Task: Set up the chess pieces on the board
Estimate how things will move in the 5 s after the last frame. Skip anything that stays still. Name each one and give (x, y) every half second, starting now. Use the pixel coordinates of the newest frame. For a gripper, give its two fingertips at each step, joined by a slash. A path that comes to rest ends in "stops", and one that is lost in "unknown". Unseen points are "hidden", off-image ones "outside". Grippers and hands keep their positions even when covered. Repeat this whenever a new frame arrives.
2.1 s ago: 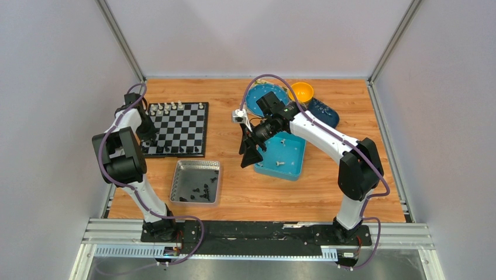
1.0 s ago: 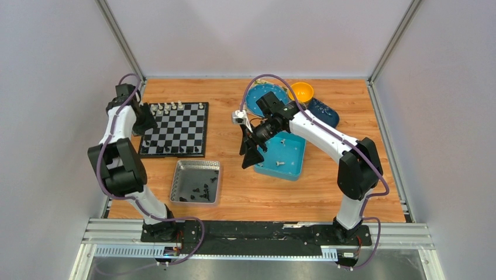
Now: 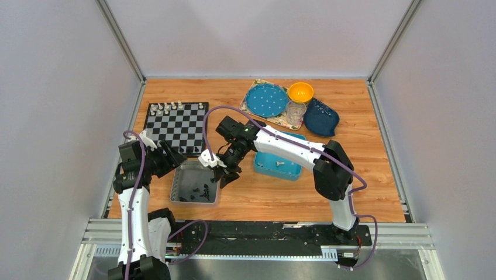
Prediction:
robot's left gripper: (174, 165)/(186, 157) (171, 169)/(182, 161) (193, 176)/(203, 172) (198, 182)/(208, 183) (204, 176)/(212, 180) (210, 177)/(216, 180) (210, 177)/(213, 179) (202, 178)/(205, 179) (196, 177)/(202, 178) (202, 176)/(207, 177) (201, 178)/(206, 179)
robot's right gripper: (221, 187)/(216, 182) (208, 180)/(206, 177) (216, 165)/(215, 162) (225, 167)/(224, 164) (229, 167)/(229, 164) (233, 163)/(232, 160) stops

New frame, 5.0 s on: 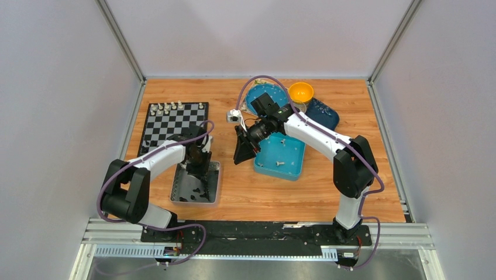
black chess piece: (206, 186) (206, 184) (205, 183) (204, 183) (204, 182) (200, 176) (178, 141) (163, 134) (160, 137) (160, 139) (160, 141)
robot's left gripper: (201, 178)/(206, 179) (201, 172)/(206, 172) (202, 182)/(206, 181) (203, 185)/(207, 185) (205, 185)/(206, 185) (203, 175)/(203, 175) (179, 139)/(179, 139) (160, 130)/(161, 130) (160, 136)/(160, 136) (159, 138)/(159, 138) (160, 141)/(160, 141)

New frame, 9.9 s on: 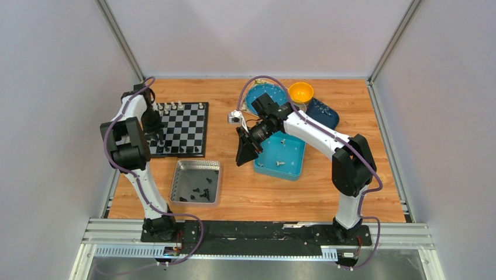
grey metal tray: (195, 182) (195, 182) (195, 182) (195, 182) (195, 182) (195, 182) (195, 182) (195, 182) (195, 182) (197, 182) (208, 183)
robot's left gripper: (159, 140)/(161, 139) (160, 141)/(161, 141) (160, 141)/(161, 141) (158, 142)/(162, 141) (158, 139)/(162, 138) (140, 132)/(159, 124) (149, 156)/(168, 147) (148, 167)/(167, 156) (149, 170)/(168, 159) stops
robot's right gripper: (237, 164)/(236, 161) (237, 164)/(236, 161) (237, 164)/(236, 162) (237, 165)/(236, 162) (237, 165)/(236, 162) (240, 172)/(232, 160) (217, 184)/(211, 177) (208, 183)/(205, 177) (211, 184)/(208, 179) (214, 183)/(211, 178) (222, 186)/(220, 181)

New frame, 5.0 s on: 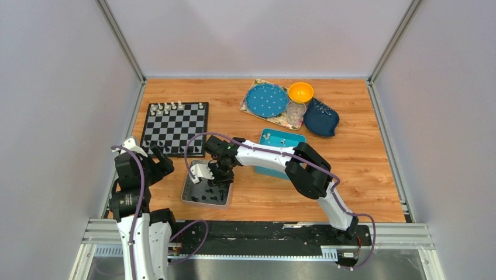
black chess piece: hidden hidden hidden hidden (214, 172) (208, 170) (205, 167) (202, 164) (194, 155) (179, 144) (168, 138)
robot's left gripper: (152, 171)/(170, 161) (160, 174)/(177, 164) (168, 174)/(183, 163) (182, 173)/(191, 163) (199, 172)/(201, 164) (203, 169)/(205, 163) (204, 167)/(204, 164) (204, 166)/(204, 166) (189, 149)/(189, 149) (168, 132)/(168, 132) (169, 134)/(169, 134)
robot's right gripper: (222, 186)/(219, 181) (223, 186)/(221, 183) (223, 186)/(221, 183) (222, 182)/(221, 180) (213, 169)/(213, 167) (208, 168)/(208, 167) (206, 168)/(207, 167) (206, 169)/(208, 166) (220, 161)/(222, 153) (229, 166)/(229, 156) (229, 167)/(229, 157)

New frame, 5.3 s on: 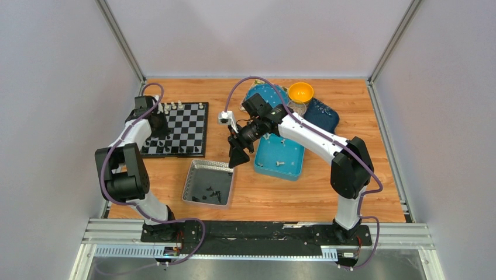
robot's left gripper: (168, 133)/(168, 133) (168, 136)/(168, 136) (168, 138)/(168, 138) (167, 138)/(168, 138) (166, 140)/(169, 140) (163, 132)/(168, 131) (151, 127)/(170, 120) (160, 150)/(177, 141) (158, 163)/(175, 153) stops
robot's right gripper: (229, 167)/(229, 157) (229, 167)/(229, 157) (229, 167)/(229, 158) (229, 168)/(229, 158) (230, 168)/(230, 158) (230, 168)/(230, 159) (230, 176)/(225, 165) (216, 186)/(212, 175) (212, 191)/(210, 181) stops

